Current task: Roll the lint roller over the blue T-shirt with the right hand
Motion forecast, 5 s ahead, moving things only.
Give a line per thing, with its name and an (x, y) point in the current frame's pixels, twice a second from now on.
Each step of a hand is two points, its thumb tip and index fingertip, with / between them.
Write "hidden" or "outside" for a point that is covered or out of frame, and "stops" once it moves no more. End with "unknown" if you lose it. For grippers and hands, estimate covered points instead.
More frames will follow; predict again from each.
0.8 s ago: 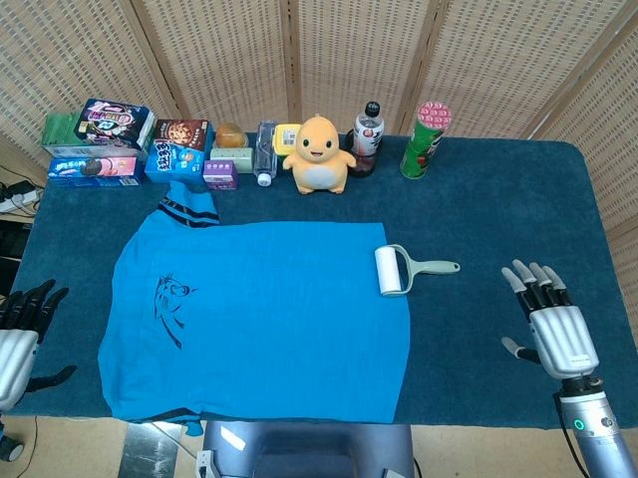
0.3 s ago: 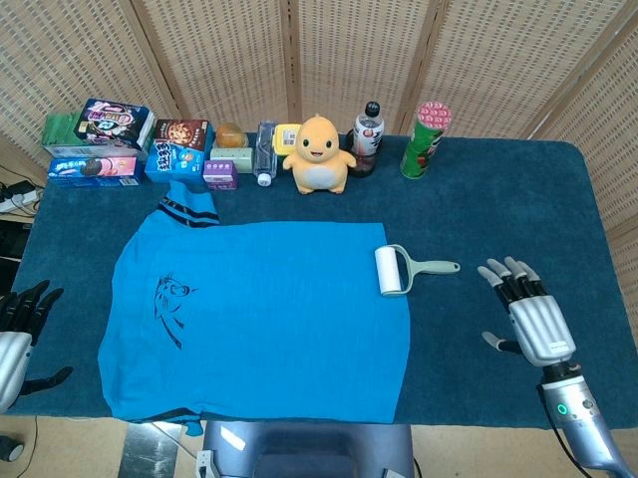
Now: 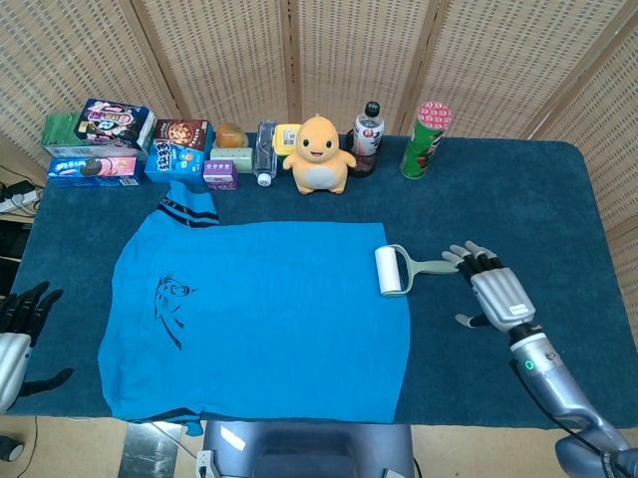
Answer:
lint roller: (411, 270) (411, 270) (412, 271) (412, 269) (403, 265) (374, 267) (345, 280) (348, 284) (377, 279) (385, 279) (357, 286)
right robot hand: (457, 317)/(443, 254) (446, 297)/(433, 240) (431, 290)/(422, 251) (423, 283)/(417, 257) (416, 278)/(408, 256) (388, 276)/(375, 255) (355, 289)/(344, 270) (354, 290)/(344, 273) (383, 285)/(374, 269) (391, 284)/(381, 268) (361, 290)/(350, 274)

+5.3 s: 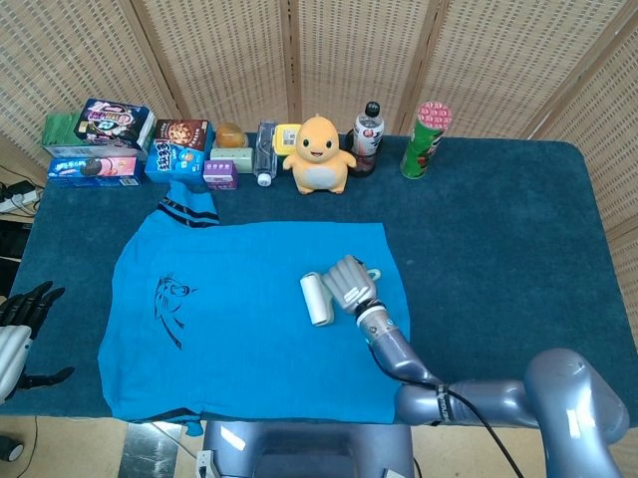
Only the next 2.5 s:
lint roller: (335, 292) (319, 300) (354, 288) (409, 269) (424, 261) (446, 251)
right robot hand: (339, 296)/(327, 280) (322, 305)/(308, 289) (357, 292)/(343, 275) (412, 274)/(398, 256) (428, 267)/(415, 247) (448, 259)/(438, 235)

